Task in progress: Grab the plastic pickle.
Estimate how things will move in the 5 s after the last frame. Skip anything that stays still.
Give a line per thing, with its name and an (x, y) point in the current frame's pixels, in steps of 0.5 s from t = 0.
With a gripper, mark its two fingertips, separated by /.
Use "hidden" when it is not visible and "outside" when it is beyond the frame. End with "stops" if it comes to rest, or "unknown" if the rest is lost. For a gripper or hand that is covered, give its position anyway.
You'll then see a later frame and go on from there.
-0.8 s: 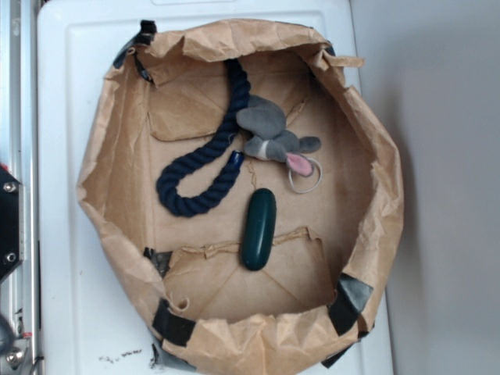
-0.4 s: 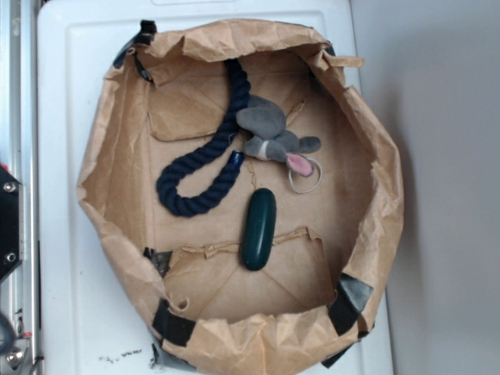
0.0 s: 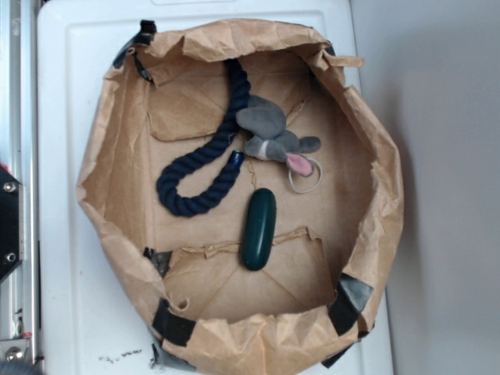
black robot gripper: outside outside outside (176, 168)/(172, 293) (180, 168)/(176, 293) (281, 142)/(277, 257) (262, 148)/(258, 258) (211, 138)/(207, 234) (219, 162)/(216, 250) (227, 187)/(225, 266) (231, 195)/(252, 266)

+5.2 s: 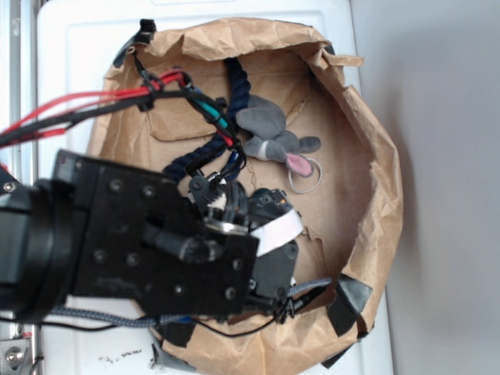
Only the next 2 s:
dark green plastic pickle: (259, 229) (259, 229) (259, 229) (251, 220) (244, 211)
black robot gripper: (233, 197)/(264, 264) (235, 199)/(273, 258) (303, 187)/(336, 242) (266, 193)/(299, 242) (229, 199)/(263, 242)

